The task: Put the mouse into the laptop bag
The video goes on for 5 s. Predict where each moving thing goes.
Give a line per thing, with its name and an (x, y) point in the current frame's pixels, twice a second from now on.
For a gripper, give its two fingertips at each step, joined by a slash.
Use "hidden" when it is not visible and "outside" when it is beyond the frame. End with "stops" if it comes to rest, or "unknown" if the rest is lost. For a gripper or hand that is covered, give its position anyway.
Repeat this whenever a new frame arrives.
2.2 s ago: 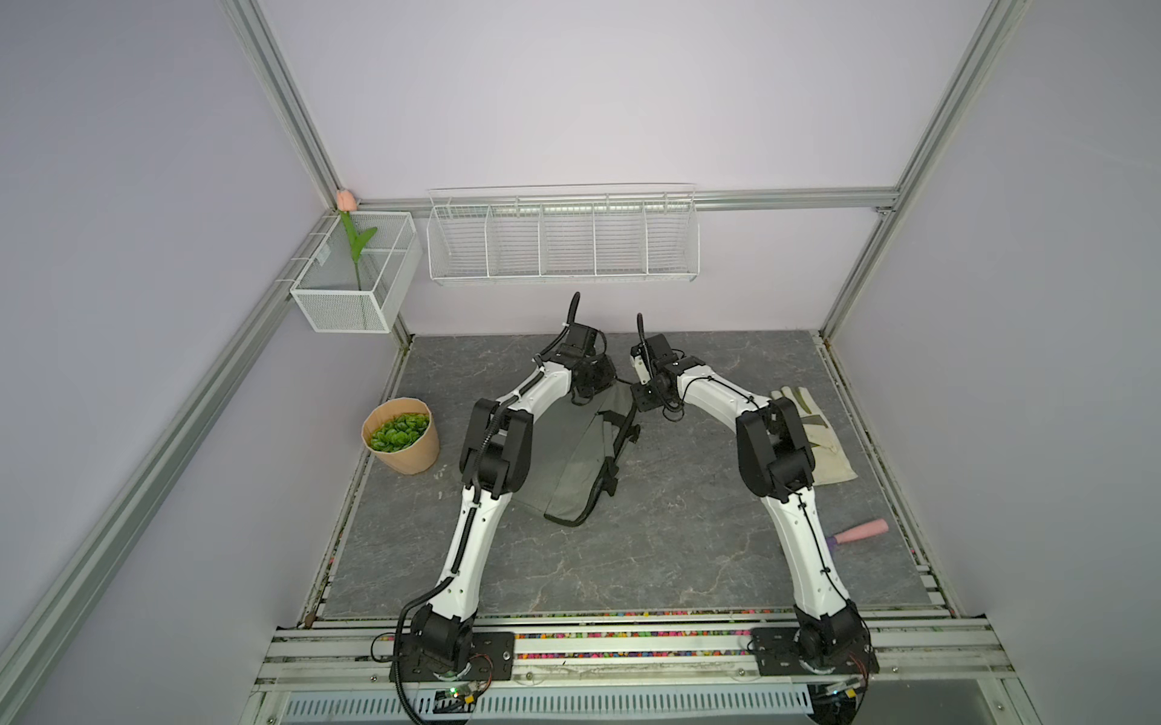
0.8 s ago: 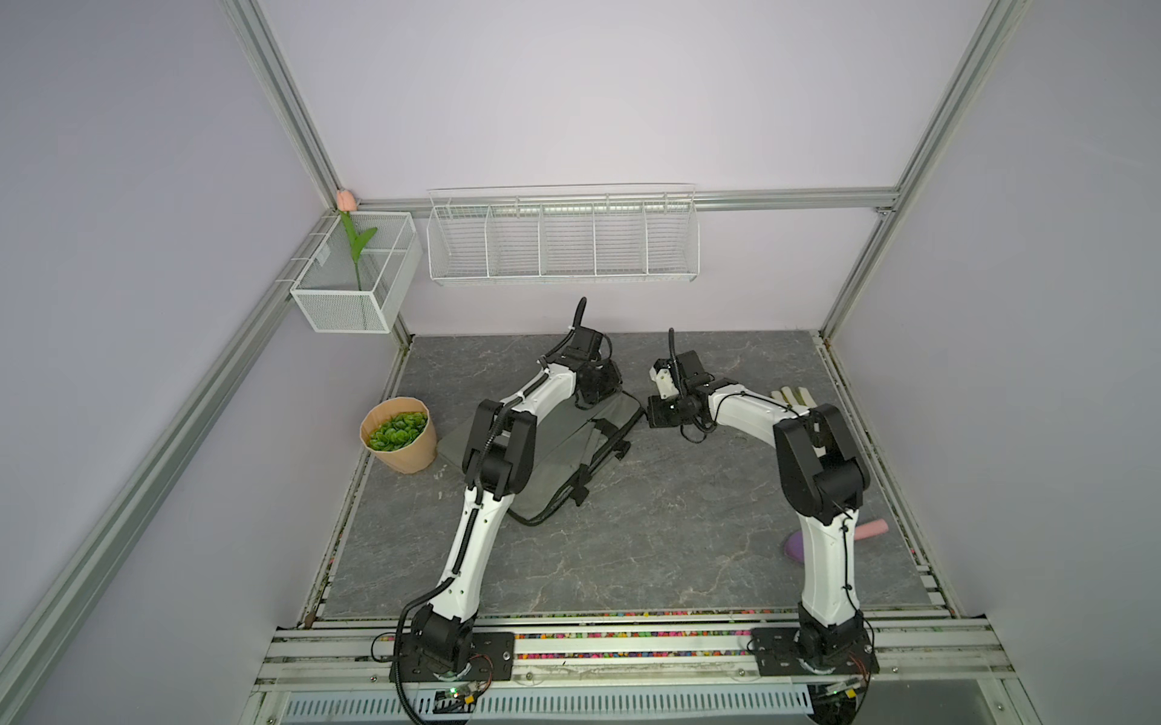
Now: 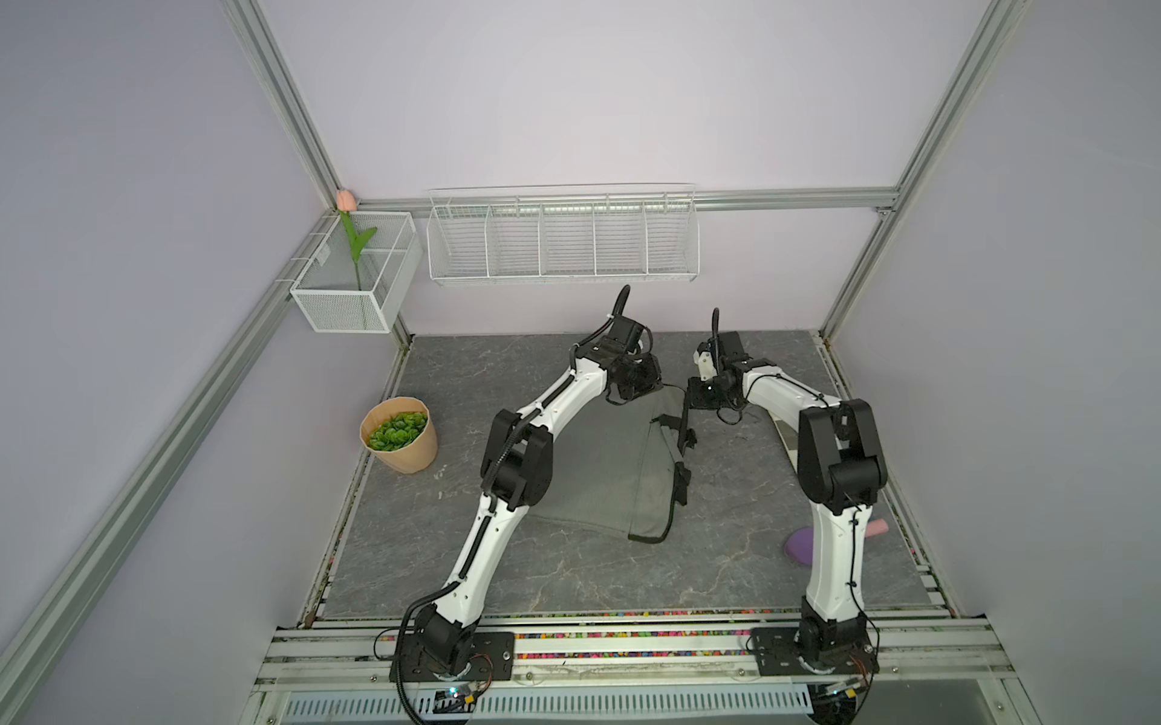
robot's left gripper: (664, 387)/(665, 386) (673, 408)/(674, 407) (663, 402)/(664, 401) (656, 402)/(657, 402) (655, 408)/(656, 407) (654, 409)/(655, 409) (652, 413)/(653, 413) (660, 420)/(661, 420) (678, 432)/(678, 432) (672, 407)/(673, 407) (675, 408)/(675, 407)
robot's right gripper: (690, 401)/(692, 401) (686, 409)/(688, 409) (712, 415)/(714, 415) (687, 402)/(703, 401) (671, 407)/(687, 403) (670, 412)/(679, 409) (671, 409)/(673, 408) (683, 427)/(685, 427) stops

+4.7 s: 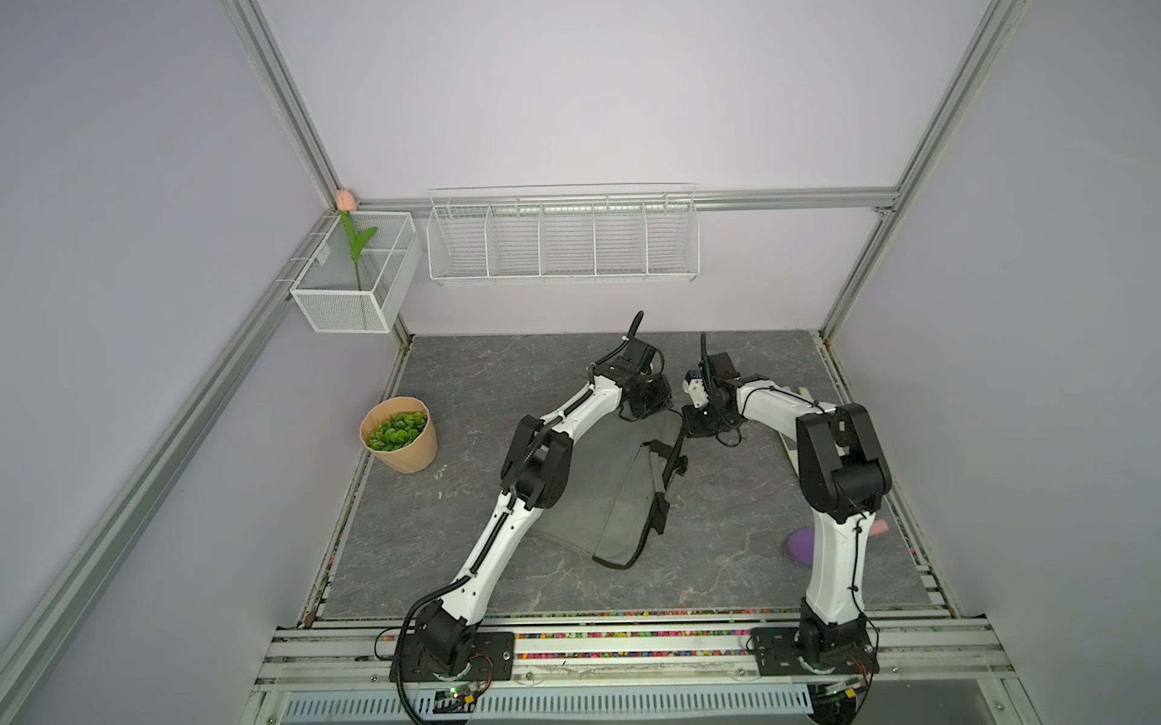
robot's left gripper: (675, 407)/(675, 407) (675, 407)/(675, 407) (678, 423)/(679, 422) (682, 412)/(683, 411) (683, 411)/(683, 410) (670, 402)/(671, 402) (661, 413)/(662, 412) (677, 426)/(678, 426) (675, 421)/(676, 420) (672, 415)/(673, 415) (635, 401)/(636, 400)
robot's right gripper: (687, 432)/(689, 432) (688, 427)/(690, 427) (688, 425)/(690, 425) (691, 435)/(693, 435) (681, 464)/(683, 464) (676, 477)/(678, 477) (687, 455)/(689, 455) (690, 464)/(692, 464) (689, 494)/(691, 494) (693, 519)/(695, 518) (705, 534)/(707, 534)

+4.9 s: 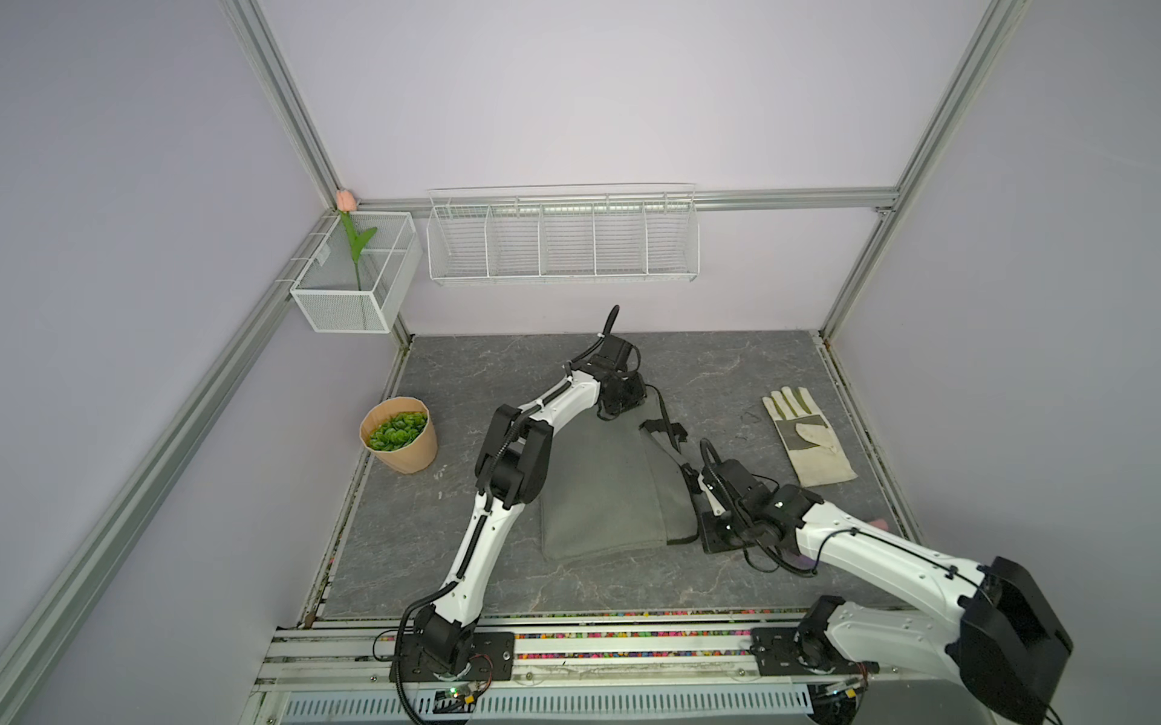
robot's left gripper: (644, 402)/(644, 402) (617, 388)/(618, 387) (603, 422)/(604, 422) (578, 433)/(579, 432) (596, 425)/(597, 425) (647, 424)/(648, 424) (651, 432)/(652, 431) (652, 430)/(653, 430) (651, 426)/(652, 426) (651, 427)/(652, 427) (670, 422)/(672, 421)
robot's right gripper: (704, 536)/(707, 536) (704, 512)/(706, 512) (702, 499)/(704, 499) (680, 454)/(682, 454) (671, 435)/(673, 435) (671, 434)/(673, 434) (684, 439)/(686, 439) (701, 457)/(703, 457) (680, 480)/(682, 480) (693, 472)/(695, 472) (704, 468)/(706, 468)

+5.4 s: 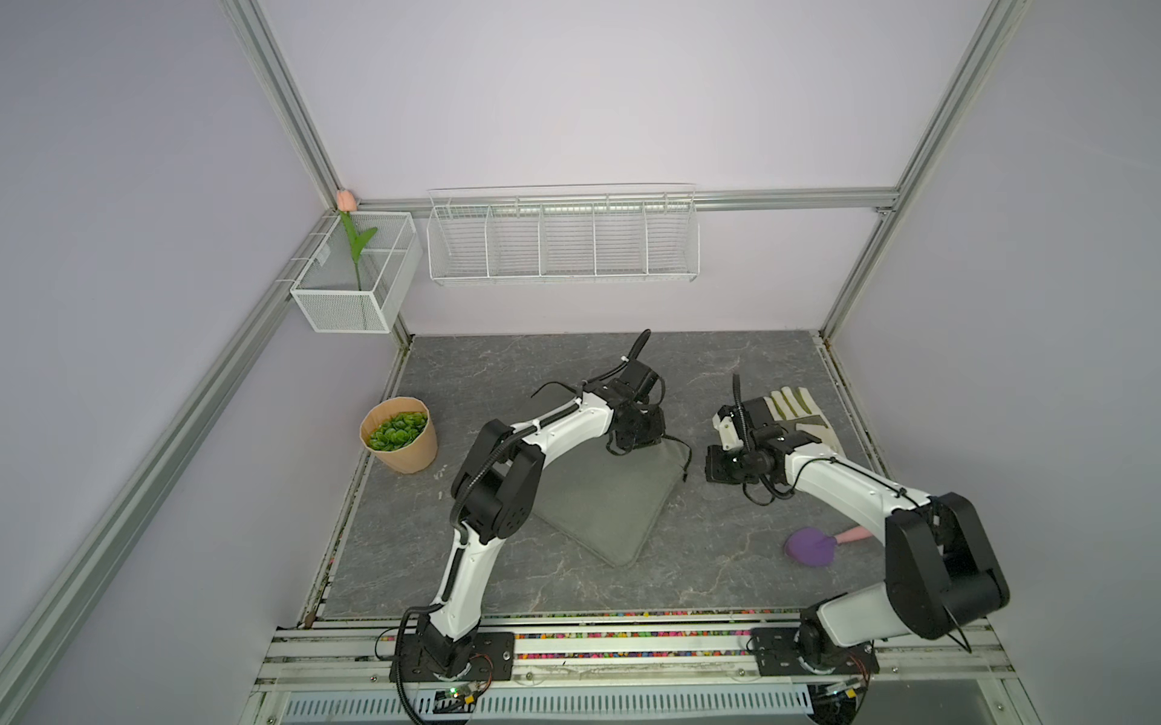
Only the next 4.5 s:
robot's left gripper: (660, 442)/(661, 441) (575, 428)/(576, 428) (529, 430)/(530, 429) (532, 442)/(533, 441) (497, 394)/(518, 384) (426, 422)/(477, 402) (435, 439)/(486, 427) (432, 445)/(479, 433) (437, 438)/(481, 429) (434, 434)/(478, 423)
robot's right gripper: (705, 471)/(707, 471) (640, 505)/(645, 504) (611, 531)/(613, 531) (650, 496)/(652, 496) (668, 428)/(708, 419) (743, 397)/(793, 393) (759, 418)/(805, 417) (777, 437)/(820, 443) (759, 426)/(796, 428) (753, 433)/(791, 433)

